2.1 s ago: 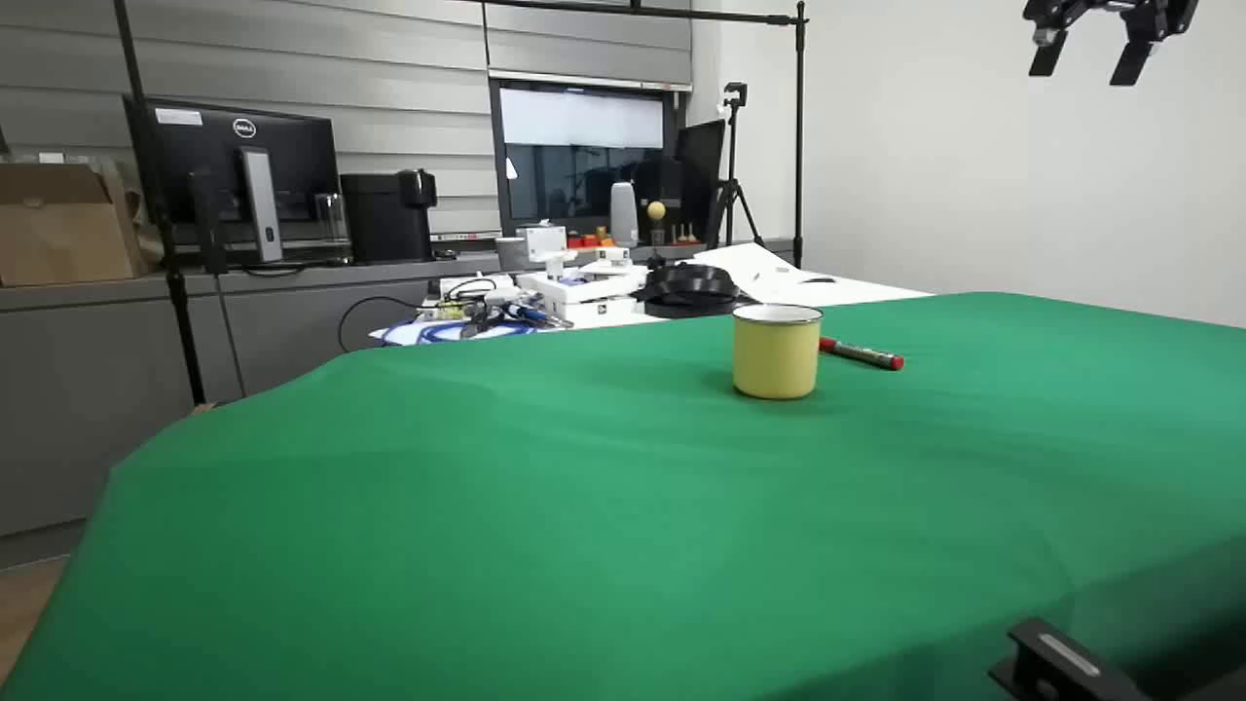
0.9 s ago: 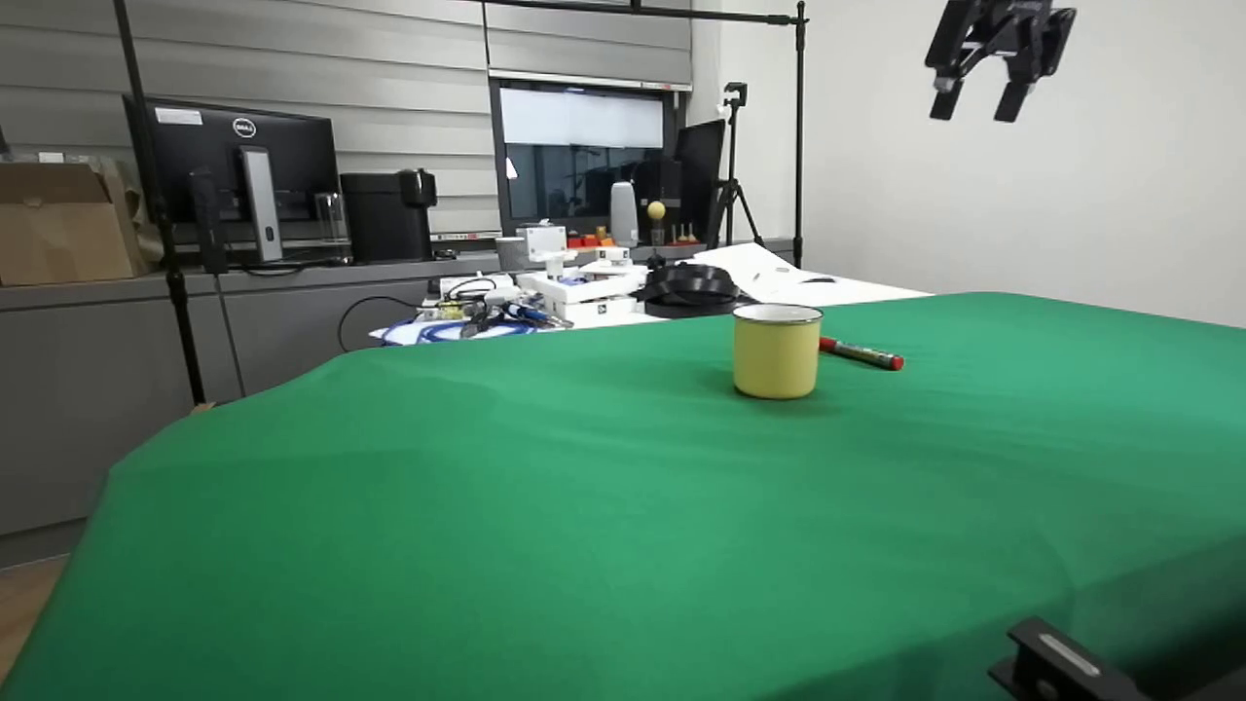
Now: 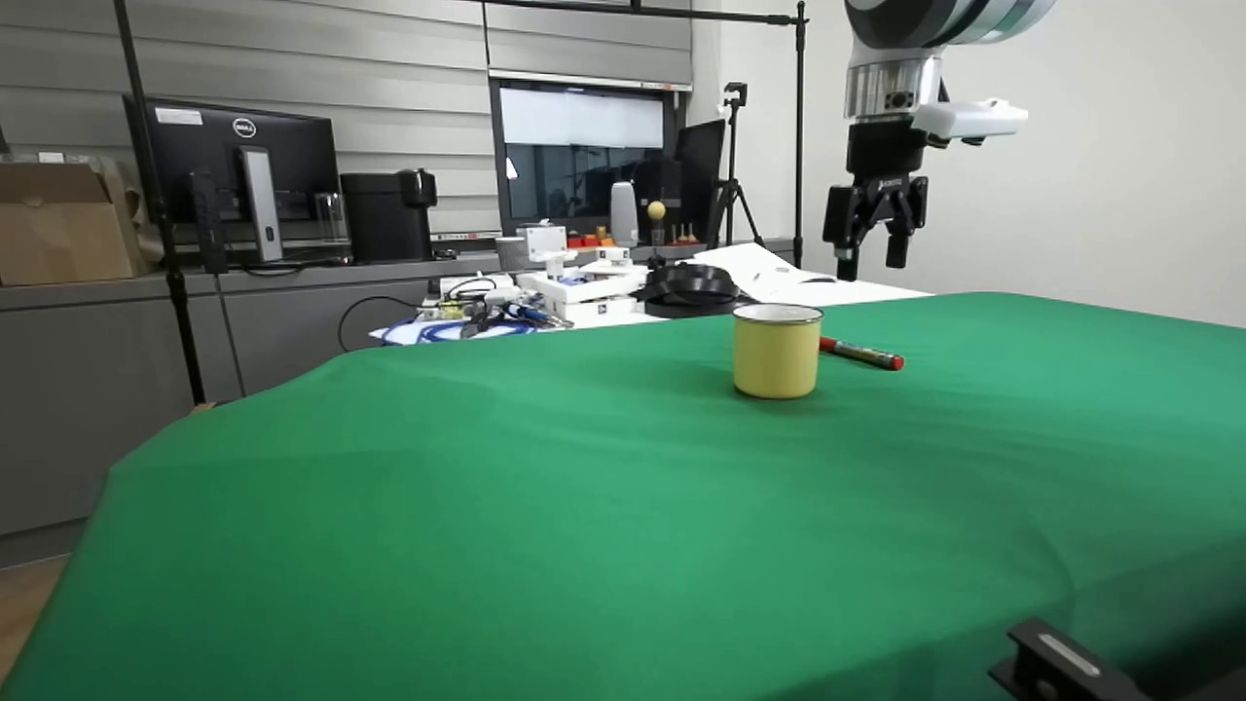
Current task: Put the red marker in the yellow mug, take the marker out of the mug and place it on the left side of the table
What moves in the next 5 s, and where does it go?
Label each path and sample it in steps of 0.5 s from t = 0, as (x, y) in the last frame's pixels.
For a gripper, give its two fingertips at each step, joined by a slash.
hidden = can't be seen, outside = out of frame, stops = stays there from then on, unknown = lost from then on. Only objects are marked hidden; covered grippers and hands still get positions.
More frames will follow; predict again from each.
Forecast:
red marker: (860, 354) (860, 354) (860, 354) (860, 354) (860, 354) (860, 354) (852, 356) (846, 343) (866, 304) (911, 250) (900, 225)
gripper: (892, 266)/(848, 279) (892, 297)/(848, 309) (904, 317)/(857, 327) (907, 332)/(859, 341) (903, 344)/(856, 352) (901, 360)/(862, 368) (883, 366)/(869, 369) (877, 360)/(866, 362) (897, 312)/(884, 315) (945, 242)/(930, 249) (972, 152)/(953, 160)

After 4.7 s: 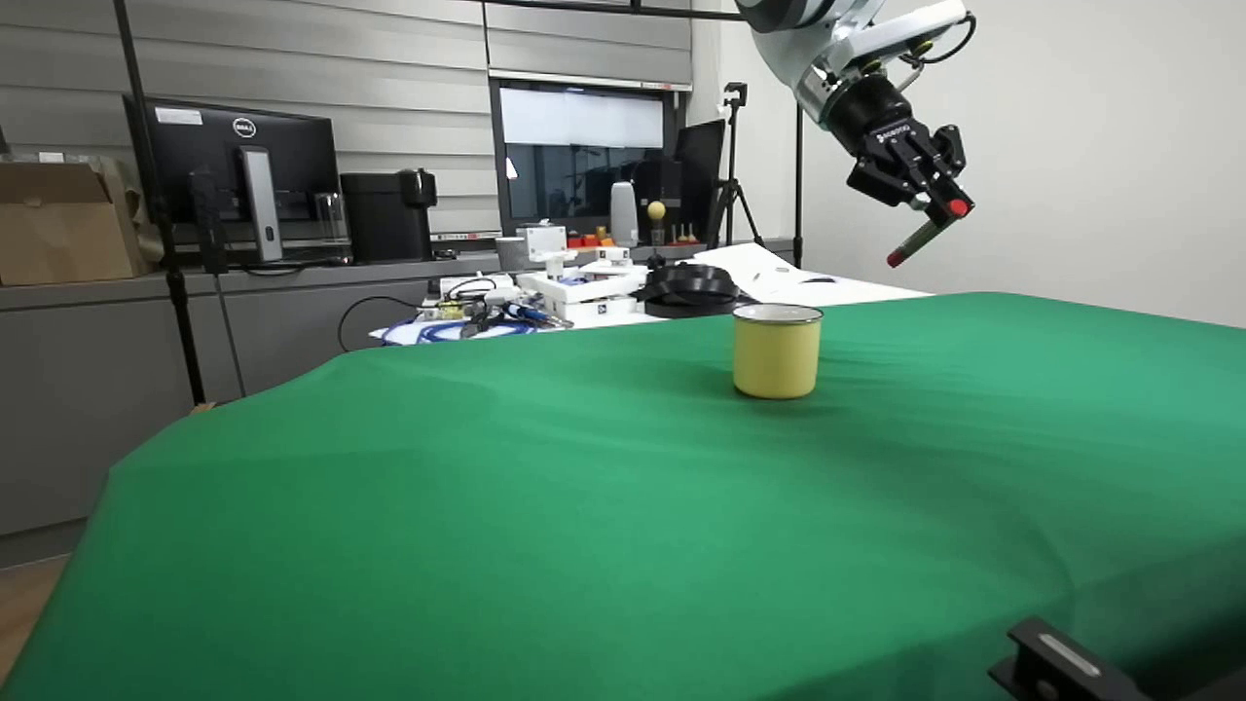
red marker: (927, 232) (887, 221) (847, 211) (809, 233) (771, 278) (771, 316) (777, 333) stops
gripper: (962, 217)/(946, 224) (960, 121)/(939, 128) (889, 132)/(865, 136) (827, 193)/(802, 195) (793, 238)/(770, 239) (786, 276)/(752, 277) (810, 247)/(735, 250) (835, 241)/(768, 237) (896, 218)/(834, 205) (923, 225)/(848, 222) (915, 241)/(832, 240)

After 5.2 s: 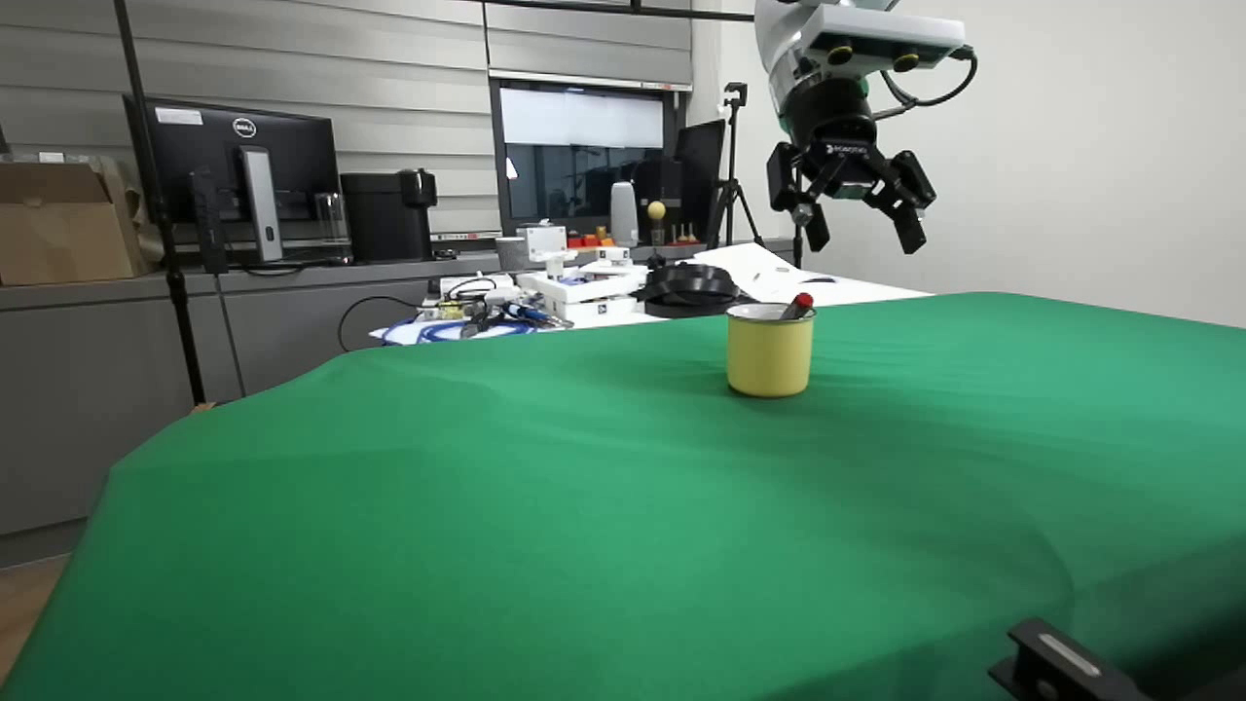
red marker: (777, 333) (777, 333) (777, 333) (777, 333) (777, 333) (774, 333) (771, 333) (767, 248) (756, 182) (730, 209) (704, 235)
gripper: (910, 251)/(824, 249) (895, 287)/(803, 283) (871, 306)/(780, 299) (852, 314)/(764, 303) (830, 324)/(771, 316) (805, 320)/(783, 317) (804, 320)/(783, 317) (797, 244)/(775, 240) (794, 140)/(773, 133) (766, 194)/(748, 188) (742, 244)/(723, 238)

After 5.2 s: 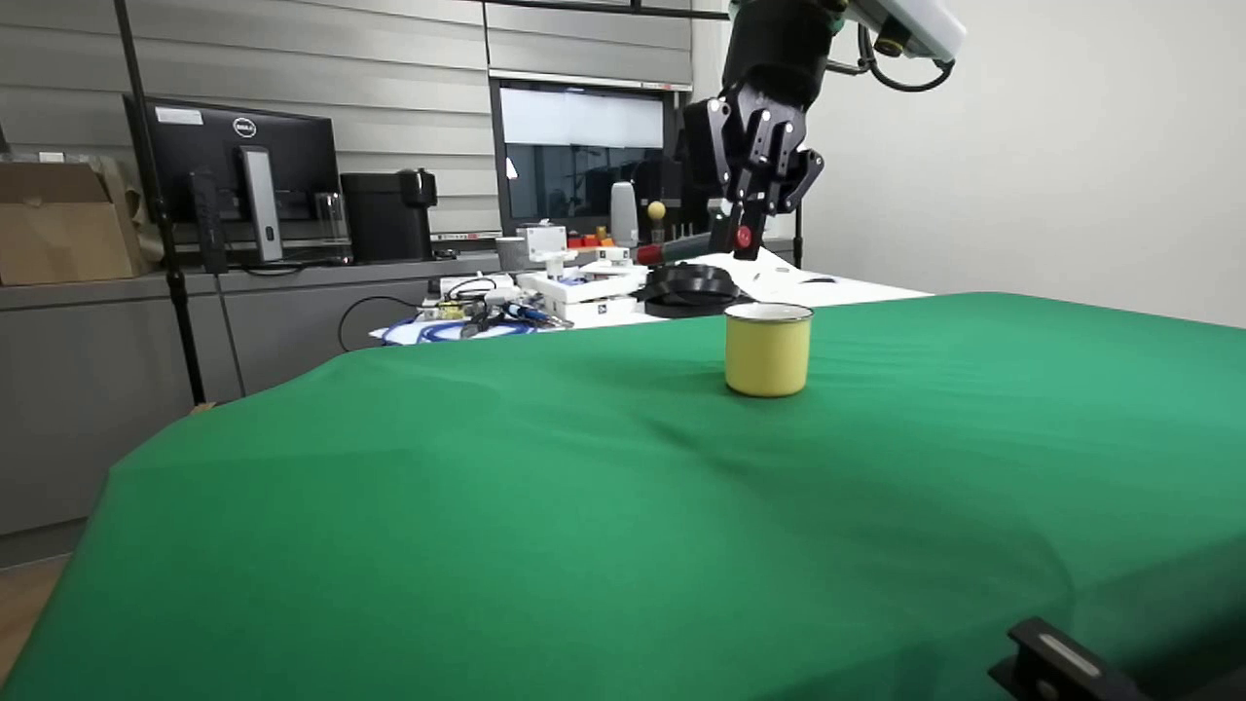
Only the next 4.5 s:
red marker: (693, 245) (700, 279) (700, 286) (699, 286) (691, 310) (669, 348) (647, 371) (642, 394) (640, 416) (639, 428)
gripper: (742, 259)/(723, 253) (759, 298)/(741, 293) (759, 298)/(741, 293) (758, 299)/(740, 294) (743, 323)/(726, 321) (723, 367)/(707, 367) (695, 390)/(678, 391) (691, 419)/(675, 420) (694, 429)/(670, 432) (683, 385)/(623, 383)

